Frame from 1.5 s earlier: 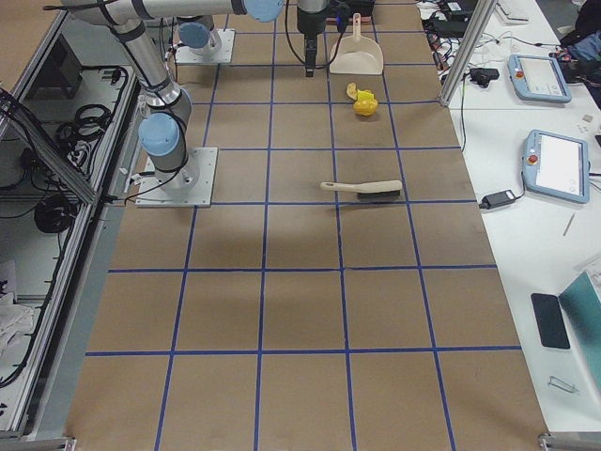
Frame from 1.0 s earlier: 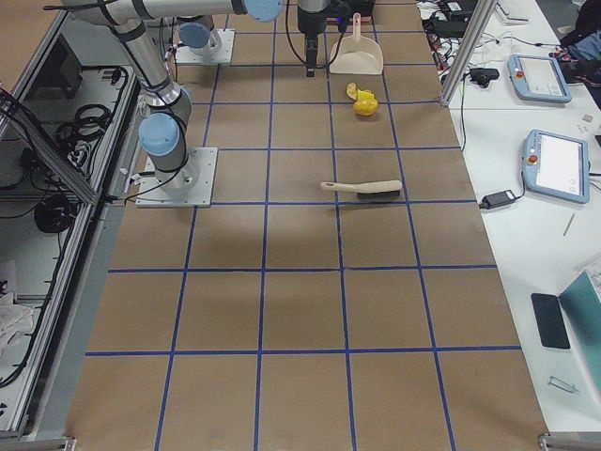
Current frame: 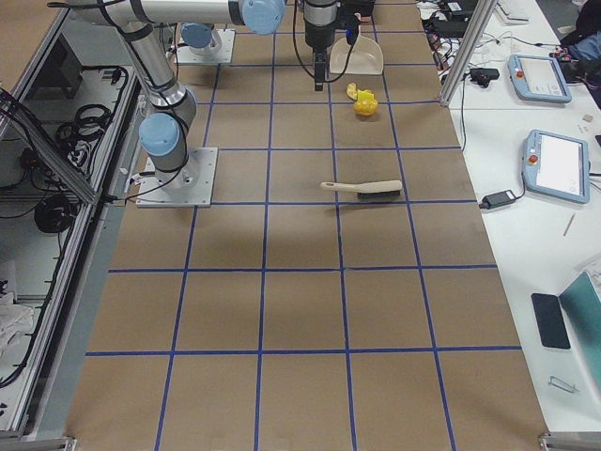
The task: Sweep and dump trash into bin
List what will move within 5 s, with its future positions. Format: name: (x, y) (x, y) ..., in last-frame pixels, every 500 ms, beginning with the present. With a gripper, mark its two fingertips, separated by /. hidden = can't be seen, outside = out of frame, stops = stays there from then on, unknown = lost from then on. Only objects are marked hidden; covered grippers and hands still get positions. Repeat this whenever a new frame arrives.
beige hand brush with black bristles: (366, 189) (366, 189) (366, 189) (366, 189) (366, 189) (366, 189) (366, 189) (366, 189) (366, 189) (366, 188) (372, 177)
robot's left gripper: outside (363, 3)/(343, 4) (364, 13)/(345, 12) (366, 20)/(347, 20) (365, 25)/(346, 25) (364, 28)/(347, 28) (359, 30)/(351, 30) stops
robot's right gripper: (318, 69)/(318, 89) (327, 103)/(330, 124) (332, 140)/(339, 161) (334, 160)/(341, 181) (335, 170)/(341, 192) (333, 175)/(337, 196) (332, 179)/(335, 197) (333, 181)/(335, 196) (333, 182)/(335, 195) (333, 186)/(334, 192) (340, 178)/(341, 184)

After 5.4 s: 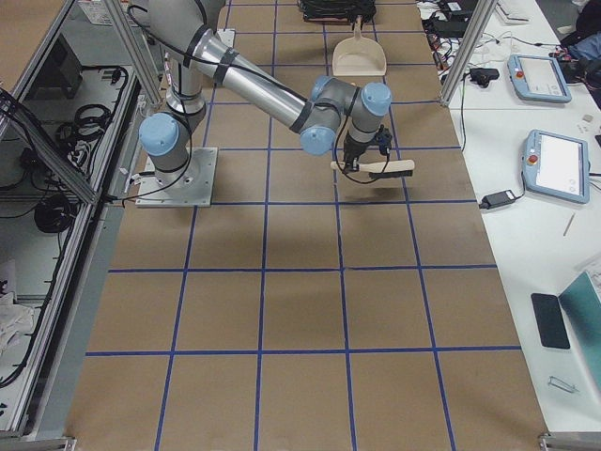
beige hand brush with black bristles: (377, 168) (374, 137) (366, 124) (357, 114) (354, 110) (354, 100) (353, 88) (352, 75) (350, 64) stops
yellow-orange round lump: hidden (365, 107) (366, 106) (367, 104) (368, 102) (370, 95) (371, 84) (372, 72) (374, 65) stops
yellow sponge: hidden hidden hidden (365, 96) (365, 95) (368, 89) (368, 78) (367, 67) (367, 59) stops
pale yellow curved bread piece: hidden hidden hidden (352, 91) (352, 91) (350, 88) (349, 83) (349, 76) stops
robot's right gripper: (345, 159)/(345, 165) (342, 129)/(341, 135) (334, 114)/(334, 119) (328, 107)/(327, 112) (324, 103)/(324, 108) (325, 94)/(324, 99) (326, 82)/(324, 86) (324, 69)/(323, 73) (322, 57)/(321, 62) (319, 45)/(318, 50) (321, 41)/(320, 46)

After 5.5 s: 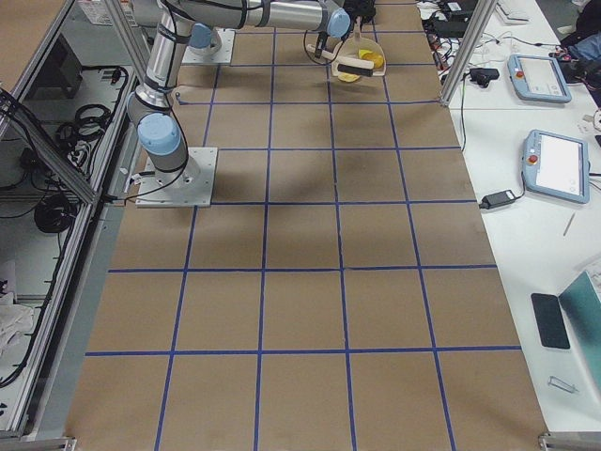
beige hand brush with black bristles: (346, 64) (342, 65) (339, 66) (335, 68) (338, 60) (340, 53) (340, 51) (337, 55) (335, 59) (333, 63) (332, 67)
robot's right gripper: (319, 52)/(317, 57) (312, 64)/(310, 68) (308, 67)/(307, 70) (310, 58)/(308, 63) (311, 44)/(309, 49) (314, 38)/(311, 43) (316, 29)/(314, 34) (313, 30)/(311, 34) (309, 44)/(306, 48) (307, 49)/(305, 53) (307, 54)/(305, 57)

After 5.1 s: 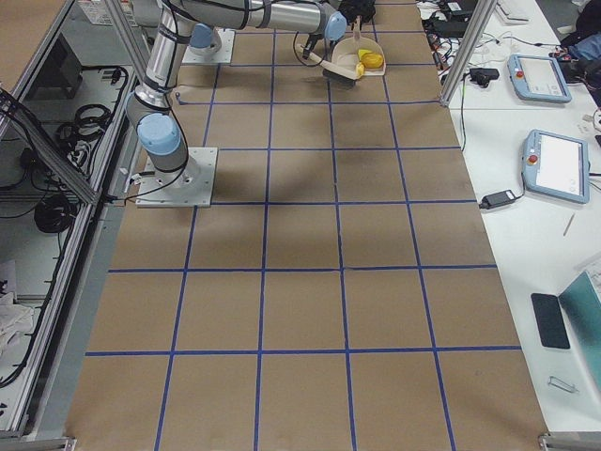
beige hand brush with black bristles: (332, 68) (333, 66) (339, 60) (342, 62) (344, 66) (353, 76) (371, 100) (374, 132) (377, 164) (376, 183) (370, 186)
beige dustpan: (359, 54) (359, 54) (359, 54) (359, 53) (360, 52) (362, 48) (366, 39) hidden hidden hidden hidden
yellow-orange round lump: (373, 61) (373, 61) (374, 62) (374, 61) (374, 60) (375, 55) (377, 45) hidden hidden hidden hidden
yellow sponge: (366, 54) (366, 54) (367, 54) (367, 53) (368, 52) (370, 47) (375, 39) hidden hidden hidden hidden
pale yellow curved bread piece: (354, 71) (355, 70) (354, 63) (354, 60) (354, 60) (354, 59) hidden hidden hidden hidden hidden
robot's left gripper: (359, 31)/(352, 31) (359, 31)/(352, 31) (359, 31)/(352, 31) (359, 31)/(352, 30) (359, 30)/(353, 30) (360, 28)/(353, 28) (360, 14)/(353, 15) outside outside outside outside
robot's right gripper: (307, 54)/(305, 58) (308, 54)/(306, 58) (312, 46)/(310, 51) (314, 39)/(312, 43) (310, 42)/(308, 46) (324, 66)/(322, 69) (344, 101)/(343, 106) (346, 145)/(346, 151) (345, 170)/(345, 176) (342, 180)/(342, 186) (336, 181)/(336, 188)

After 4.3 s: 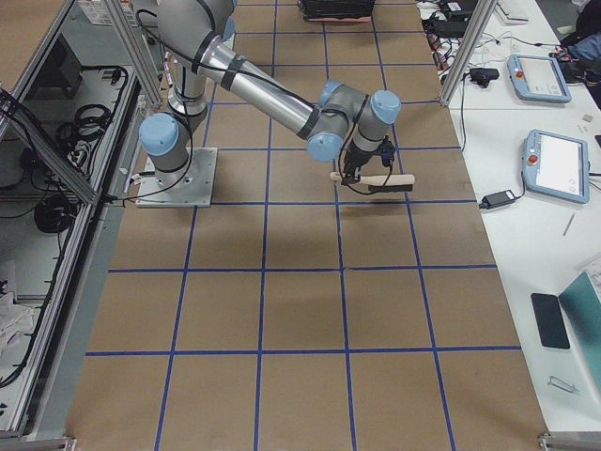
beige hand brush with black bristles: (378, 181) (373, 185) (367, 187) (361, 190) stops
robot's right gripper: (343, 178)/(343, 184) (338, 181)/(339, 187) (335, 182)/(335, 188) (337, 176)/(338, 192) (349, 163)/(351, 185) (354, 129)/(357, 149) (349, 95)/(352, 114) (343, 76)/(348, 96) (337, 73)/(342, 93) stops

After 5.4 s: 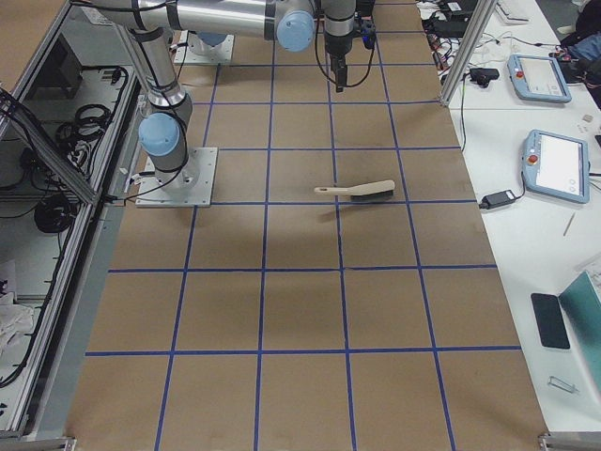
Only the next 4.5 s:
beige dustpan: hidden hidden hidden hidden hidden hidden hidden (361, 8) (364, 25) (366, 39)
robot's left gripper: outside outside outside outside outside outside outside outside (363, 4)/(357, 4) (362, 18)/(355, 18)

